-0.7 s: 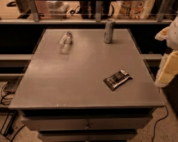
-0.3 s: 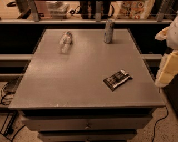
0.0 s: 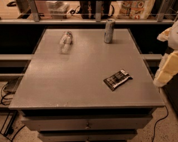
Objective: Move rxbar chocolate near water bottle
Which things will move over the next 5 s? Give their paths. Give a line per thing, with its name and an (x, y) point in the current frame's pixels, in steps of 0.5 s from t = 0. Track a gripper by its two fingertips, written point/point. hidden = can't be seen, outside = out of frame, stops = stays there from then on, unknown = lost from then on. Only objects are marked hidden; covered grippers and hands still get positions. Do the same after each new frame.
black chocolate rxbar: (118, 80) (118, 80) (118, 80) (118, 80) (118, 80) (118, 80) (118, 80) (117, 79) (117, 78) (115, 68) (107, 57)
robot gripper: (157, 83)/(158, 38) (147, 83)/(155, 45) (138, 84)/(149, 49) (129, 84)/(140, 53) (119, 88)/(130, 59) (113, 91)/(123, 64) (110, 89)/(120, 67) (110, 86)/(118, 68) (111, 83)/(117, 69) (109, 73)/(113, 61) (102, 61)/(105, 50)

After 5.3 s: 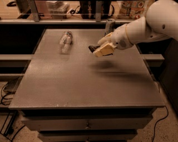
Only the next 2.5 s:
black chocolate rxbar: (100, 51) (86, 49) (78, 50) (73, 50) (71, 52) (70, 54)
robot gripper: (95, 54)/(99, 44) (82, 52)/(85, 43) (74, 50)/(77, 44) (71, 49)/(72, 45) (67, 52)/(70, 45) (64, 55)/(69, 45)

